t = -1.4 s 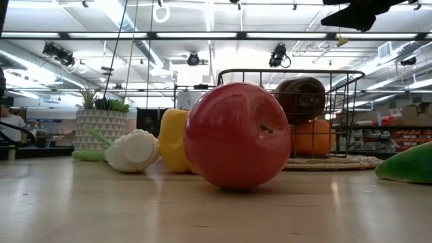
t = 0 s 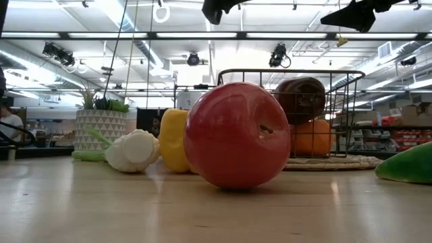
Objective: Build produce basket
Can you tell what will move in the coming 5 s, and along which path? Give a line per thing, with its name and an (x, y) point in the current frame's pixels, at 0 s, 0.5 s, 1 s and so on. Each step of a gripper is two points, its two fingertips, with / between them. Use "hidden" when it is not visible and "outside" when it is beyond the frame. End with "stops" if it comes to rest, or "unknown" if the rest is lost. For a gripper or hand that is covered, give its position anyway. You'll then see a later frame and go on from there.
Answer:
small red fruit: hidden hidden hidden hidden hidden hidden (263, 12) (249, 66) (248, 88) hidden hidden
robot's left gripper: outside outside outside outside outside outside (267, 18)/outside (244, 76)/(254, 65) (243, 101)/(254, 93) (238, 92)/(250, 83) (200, 88)/(205, 81)

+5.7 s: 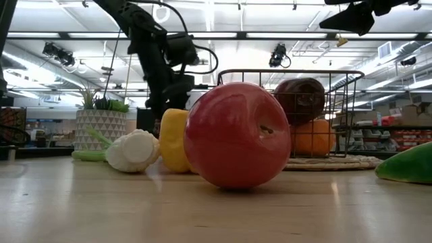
red-orange peach: hidden (157, 143) (157, 143) (157, 143) (157, 143) (160, 137) (182, 98) (225, 37) (248, 9) (258, 2) (264, 0)
robot's left gripper: (171, 133)/(183, 132) (167, 137)/(183, 133) (173, 135)/(174, 136) (163, 139)/(160, 141) (164, 145)/(160, 148) (164, 144)/(161, 147) (187, 100)/(186, 94) (234, 35)/(234, 16) (251, 10)/outside outside outside

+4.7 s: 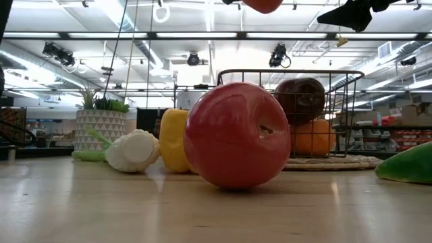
red-orange peach: (262, 0) (265, 0) (265, 0) (263, 7) (265, 3) (260, 12) (254, 22) (255, 19) stops
robot's left gripper: outside outside outside outside/(252, 22) outside/(255, 18) outside/(251, 24) (249, 35)/(263, 5) (244, 37)/(268, 4) (245, 33)/(266, 9) stops

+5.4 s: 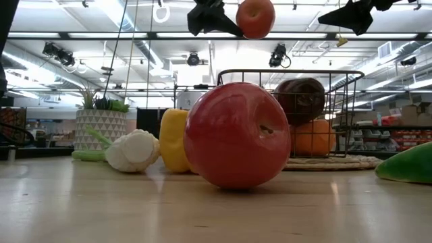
red-orange peach: (256, 18) (255, 18) (254, 19) (251, 25) (251, 27) (252, 27) (252, 27) (253, 43) (254, 63) (254, 79) (254, 88)
robot's left gripper: (244, 34)/(267, 8) (244, 35)/(267, 6) (244, 37)/(268, 4) (246, 40)/(263, 8) (248, 37)/(259, 13) (249, 36)/(260, 12) (249, 35)/(261, 13) (255, 44)/(268, 23) (257, 61)/(270, 42) (247, 90)/(261, 78) (248, 99)/(260, 88)
robot's right gripper: outside/(318, 21) outside/(318, 21) outside/(318, 21) outside/(318, 21) outside/(316, 26) (339, 13)/(324, 34) (352, 13)/(336, 36) (353, 14)/(336, 37) (353, 15)/(337, 39) stops

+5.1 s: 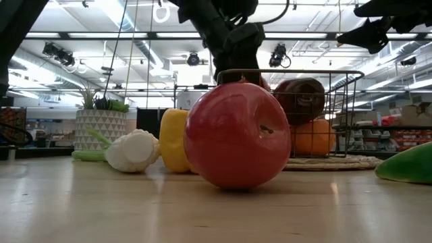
robot's left gripper: (251, 99)/(263, 88) (252, 98)/(262, 89) (233, 64)/(240, 54) (199, 88)/(206, 85) (188, 100)/(195, 99) (195, 111)/(204, 110) (192, 140)/(201, 140) (186, 150)/(194, 152) (187, 147)/(196, 147) (182, 120)/(189, 115) (212, 72)/(213, 44)
robot's right gripper: (352, 17)/(336, 40) (351, 16)/(336, 40) (351, 16)/(336, 39) (352, 15)/(337, 40) (353, 13)/(337, 40) (352, 7)/(335, 33) (351, 1)/(334, 28) outside/(334, 27) outside/(333, 25) stops

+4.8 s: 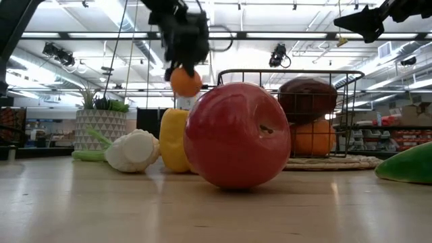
orange: (186, 82) (229, 32) (243, 20) (257, 7) (267, 3) (268, 9) (270, 7) (262, 21) (257, 31) (264, 20) (272, 7)
robot's left gripper: (187, 95)/(193, 78) (238, 50)/(233, 17) (273, 14)/outside outside outside outside/(259, 32) outside/(261, 25) (276, 19)/(261, 26) (250, 53)/(271, 23) (259, 39)/(280, 5) (272, 23)/outside

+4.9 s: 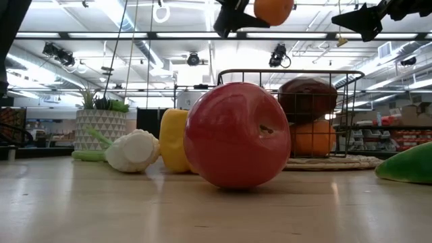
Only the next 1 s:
orange: (273, 6) (269, 12) (265, 18)
robot's left gripper: (271, 24)/outside (270, 28)/outside (269, 31)/(275, 8)

